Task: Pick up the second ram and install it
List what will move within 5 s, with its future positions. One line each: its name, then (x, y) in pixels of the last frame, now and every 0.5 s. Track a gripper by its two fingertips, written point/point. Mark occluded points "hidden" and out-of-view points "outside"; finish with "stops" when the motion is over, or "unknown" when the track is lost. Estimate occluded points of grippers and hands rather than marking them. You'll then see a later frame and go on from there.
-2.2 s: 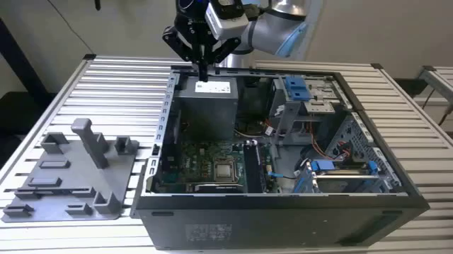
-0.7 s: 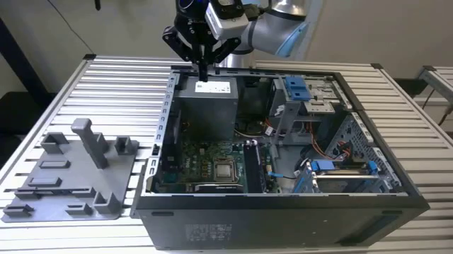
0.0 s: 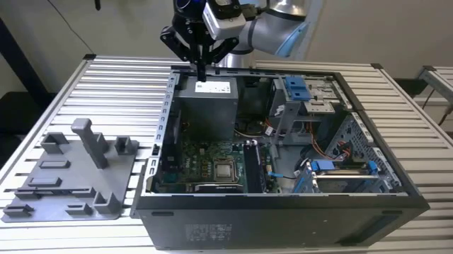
gripper: (200, 78)/(200, 78) (196, 78)/(196, 78) (191, 78)/(191, 78) (184, 78)/(184, 78) (177, 78)/(177, 78) (172, 78)/(171, 78) (167, 78)/(166, 78) (161, 78)/(161, 78) (156, 78)/(156, 78) (152, 78)/(151, 78) (147, 78)/(147, 78)

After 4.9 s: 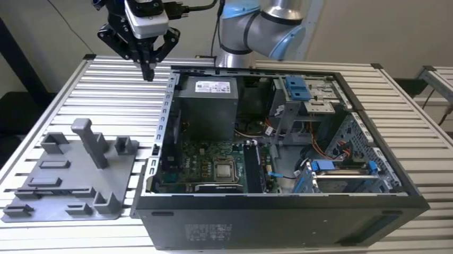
gripper: (148, 78)/(148, 78) (142, 78)/(142, 78) (137, 78)/(137, 78) (131, 78)/(131, 78) (123, 78)/(123, 78) (115, 78)/(114, 78) (105, 78)/(105, 78) (98, 78)/(98, 78) (90, 78)/(90, 78) (82, 78)/(82, 78) (75, 78)/(75, 78)

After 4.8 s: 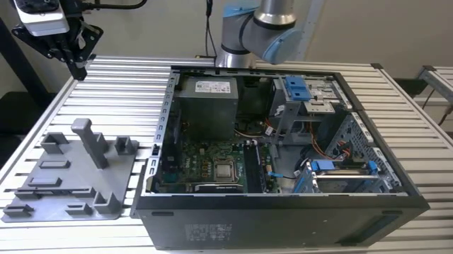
gripper: (78, 78)/(78, 78) (71, 78)/(71, 78) (65, 79)/(65, 79) (59, 79)/(58, 79) (52, 79)/(52, 79) (45, 79)/(45, 79) (39, 79)/(39, 79) (38, 79)/(37, 79) (37, 80)/(37, 80) (35, 83)/(34, 83) (32, 87)/(31, 87)

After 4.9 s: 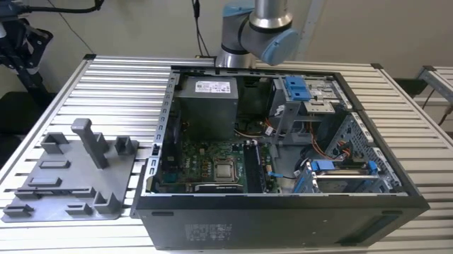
gripper: (32, 86)/(32, 86) (28, 91)/(28, 91) (24, 97)/(24, 97) (20, 103)/(19, 103) (15, 108)/(15, 108) (11, 114)/(10, 114) (8, 117)/(7, 117) stops

